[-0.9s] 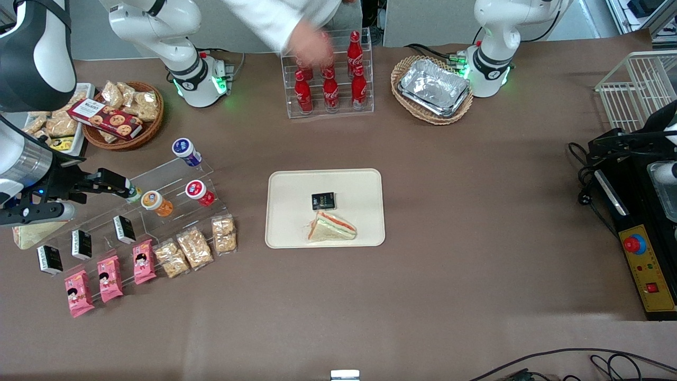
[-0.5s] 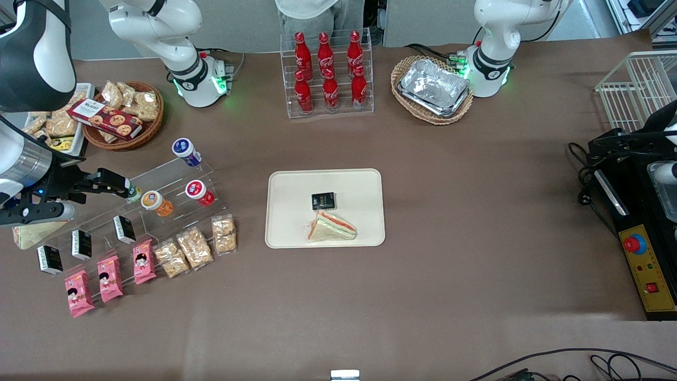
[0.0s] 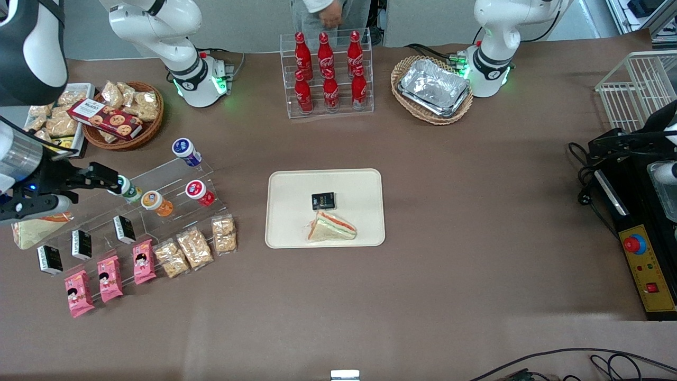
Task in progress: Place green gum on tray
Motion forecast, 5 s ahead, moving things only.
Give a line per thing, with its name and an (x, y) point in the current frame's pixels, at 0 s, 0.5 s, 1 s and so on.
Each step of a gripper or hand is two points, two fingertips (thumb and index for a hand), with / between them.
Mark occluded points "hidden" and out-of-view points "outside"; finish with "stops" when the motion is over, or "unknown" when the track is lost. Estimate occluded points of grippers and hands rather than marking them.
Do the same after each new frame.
green gum bottle: (124, 189) (124, 189) (124, 189) (124, 189) (124, 189) (124, 189) (124, 189) (110, 187) (88, 176) (112, 162) (203, 146)
human hand on the left: (340, 22)/(333, 30) (318, 24)/(314, 33) (305, 31)/(300, 40) (283, 40)/(278, 48) (277, 42)/(274, 50) (281, 35)/(277, 44) (292, 17)/(290, 25) (299, 6)/(296, 13) (293, 8)/(291, 16) (286, 12)/(285, 21) (289, 17)/(288, 26)
human hand on the right: outside outside outside (354, 12)/(359, 19) (353, 18)/(357, 27) (356, 26)/(360, 35) (362, 29)/(366, 37) (363, 29)/(366, 35) (357, 24)/(360, 32) (354, 23)/(357, 32) (360, 27)/(363, 35)
gripper: (81, 199)/(121, 190) (42, 184)/(82, 171) (51, 176)/(90, 162) (92, 192)/(125, 179) (94, 195)/(126, 182) (103, 196)/(134, 183) (112, 195)/(131, 188) (101, 197)/(121, 189) (69, 180)/(92, 170) (98, 167)/(121, 159) (192, 142)/(215, 141)

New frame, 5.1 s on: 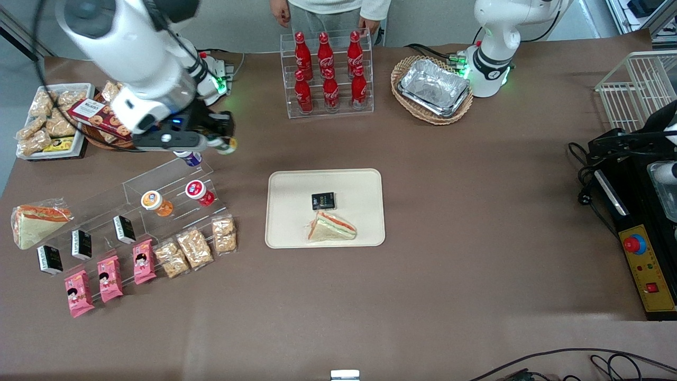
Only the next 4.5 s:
green gum bottle: (220, 143) (267, 170) (274, 179) (282, 189) (287, 195) stops
gripper: (206, 141)/(229, 141) (255, 166)/(275, 168) (276, 184)/(293, 186) (278, 197)/(294, 199) (275, 195)/(298, 197) (271, 193)/(298, 196) (255, 172)/(287, 174) (239, 146)/(277, 145) (162, 174)/(201, 168) unknown

